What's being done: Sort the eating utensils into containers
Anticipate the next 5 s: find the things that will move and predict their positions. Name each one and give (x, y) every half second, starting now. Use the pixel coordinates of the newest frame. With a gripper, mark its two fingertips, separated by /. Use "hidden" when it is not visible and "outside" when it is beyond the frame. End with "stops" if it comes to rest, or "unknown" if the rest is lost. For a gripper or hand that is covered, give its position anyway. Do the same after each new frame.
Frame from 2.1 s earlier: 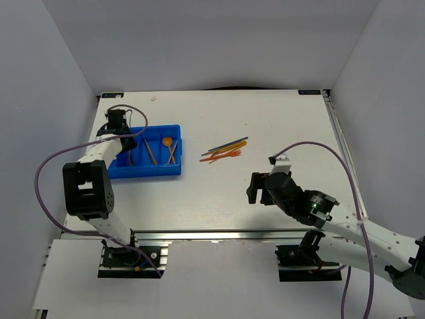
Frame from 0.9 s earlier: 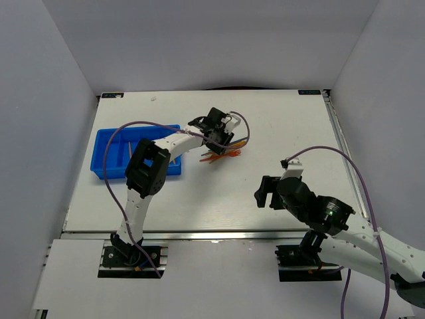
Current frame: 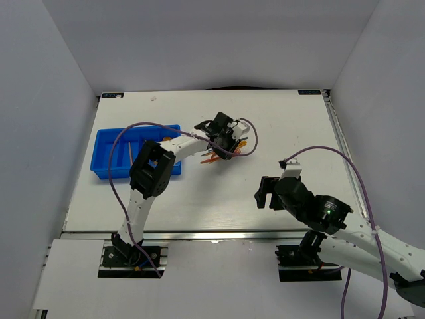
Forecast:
red-orange plastic fork: (221, 158) (220, 155) (220, 155) (220, 155) (221, 156) (222, 159) (207, 161) (122, 137) (126, 147) (131, 152) (133, 153)
robot's left gripper: (227, 155)/(230, 158) (227, 156)/(231, 160) (227, 148)/(232, 153) (226, 149)/(230, 153) (226, 152)/(229, 155) (227, 157)/(229, 159) (223, 150)/(223, 150) (111, 118)/(111, 118) (117, 133)/(117, 133) (121, 136)/(123, 135) (117, 130)/(132, 123)

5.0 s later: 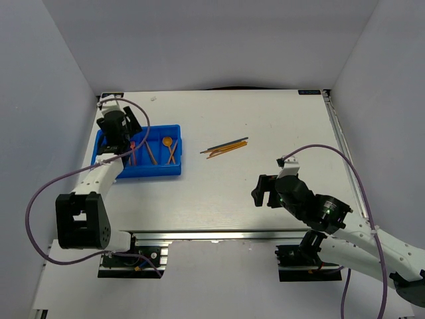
robot's left gripper: (118, 128)/(135, 121) (196, 129)/(210, 135) (213, 144)/(220, 150) (213, 144)/(217, 147) (212, 147)/(216, 151) (212, 147)/(219, 153) (217, 143)/(225, 149) (217, 154)/(222, 159) stops

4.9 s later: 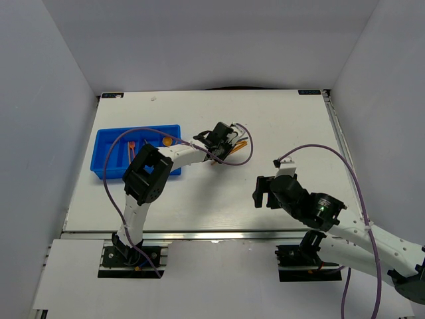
orange plastic fork: (228, 148) (228, 148) (229, 146) (217, 135) (141, 137) (130, 148) (130, 153) stops
robot's left gripper: (217, 153)/(222, 157) (219, 153)/(220, 154) (219, 153)/(219, 153) (221, 138)/(221, 138) (131, 129)/(131, 129) (124, 155)/(124, 155) (128, 160)/(129, 159) (123, 155)/(139, 149) (207, 133)/(224, 140) (236, 145)/(244, 152) (239, 150)/(242, 152)
robot's right gripper: (254, 195)/(275, 192) (253, 194)/(274, 191) (253, 194)/(274, 192) (253, 194)/(274, 192) (252, 193)/(273, 190) (249, 192)/(269, 188) (247, 191)/(268, 188) (246, 192)/(267, 189) (251, 193)/(272, 190) (258, 193)/(279, 191) (258, 193)/(280, 191)

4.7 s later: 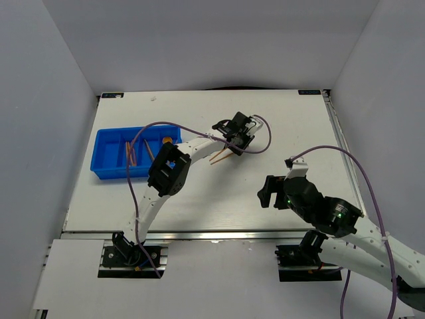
orange chopstick: (229, 155) (233, 158) (234, 163) (191, 146) (136, 131) (107, 138) (106, 147) (110, 153) stops
robot's left gripper: (238, 149)/(242, 153) (240, 151)/(242, 152) (247, 158)/(247, 158) (217, 121)/(217, 121) (105, 123)/(105, 123) (98, 120)/(98, 120) (99, 126)/(100, 126) (87, 121)/(103, 114) (192, 93)/(208, 98) (234, 129)/(245, 137) (235, 133)/(243, 139)
robot's right gripper: (258, 193)/(280, 191) (258, 193)/(280, 191) (259, 193)/(280, 191) (259, 193)/(280, 191) (256, 192)/(277, 189) (246, 194)/(265, 189) (244, 194)/(262, 188) (244, 193)/(262, 187) (248, 188)/(268, 184) (255, 191)/(276, 189) (256, 191)/(278, 189)

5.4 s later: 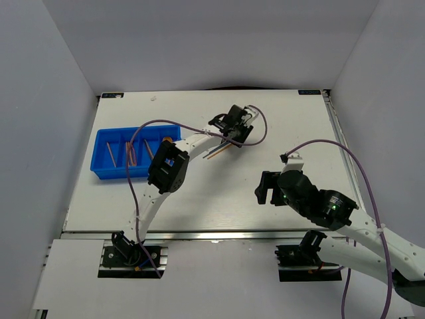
orange chopstick: (225, 148) (225, 149) (229, 158) (192, 150) (112, 133) (105, 143) (107, 150) hidden hidden (112, 154) (112, 154)
robot's left gripper: (235, 138)/(242, 143) (238, 142)/(242, 144) (241, 156)/(241, 156) (216, 120)/(216, 120) (89, 112)/(89, 112) (90, 115)/(90, 115) (94, 128)/(99, 126) (91, 115)/(107, 109) (196, 97)/(216, 102) (228, 128)/(240, 136) (233, 127)/(241, 132)
robot's right gripper: (256, 191)/(278, 189) (256, 191)/(278, 189) (256, 191)/(277, 189) (255, 190)/(276, 188) (251, 188)/(271, 185) (246, 192)/(265, 187) (245, 192)/(264, 186) (245, 192)/(264, 186) (249, 190)/(269, 186) (254, 191)/(274, 188) (253, 191)/(274, 188)

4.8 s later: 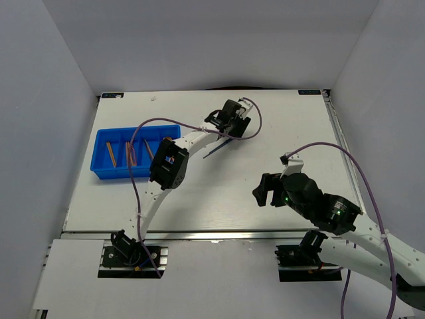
dark blue chopstick: (226, 142) (226, 142) (220, 142) (199, 136) (128, 114) (96, 130) (102, 143) hidden hidden hidden hidden
dark blue chopstick: (220, 147) (221, 147) (244, 153) (259, 157) stops
robot's left gripper: (230, 127)/(241, 134) (237, 129)/(239, 130) (231, 128)/(231, 129) (216, 119)/(216, 119) (99, 100)/(99, 100) (81, 114)/(81, 114) (88, 120)/(88, 120) (90, 130)/(100, 124) (90, 121)/(104, 112) (108, 139)/(127, 127) (106, 155)/(126, 144)
robot's right gripper: (254, 191)/(274, 188) (253, 191)/(274, 188) (253, 191)/(274, 187) (253, 192)/(273, 188) (245, 191)/(265, 187) (245, 190)/(265, 186) (243, 190)/(263, 186) (243, 190)/(263, 186) (241, 189)/(261, 186) (249, 161)/(266, 161) (241, 149)/(255, 148)

